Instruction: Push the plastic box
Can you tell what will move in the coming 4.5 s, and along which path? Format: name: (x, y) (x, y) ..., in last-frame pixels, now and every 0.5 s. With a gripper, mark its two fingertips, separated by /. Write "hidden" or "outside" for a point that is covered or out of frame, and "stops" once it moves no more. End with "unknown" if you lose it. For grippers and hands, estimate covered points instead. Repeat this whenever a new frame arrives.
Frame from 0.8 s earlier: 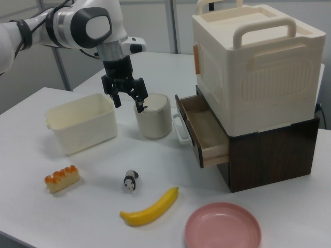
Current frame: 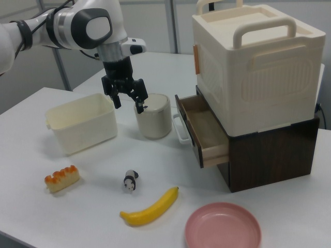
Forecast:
robot gripper: (118, 107)/(141, 113) (102, 108)/(127, 109) (87, 109)/(113, 106) (76, 113)/(103, 106) (76, 123)/(102, 115) (76, 132)/(101, 124) (79, 134)/(102, 125) (82, 127)/(106, 119) (88, 120)/(112, 112) (104, 108)/(131, 107)

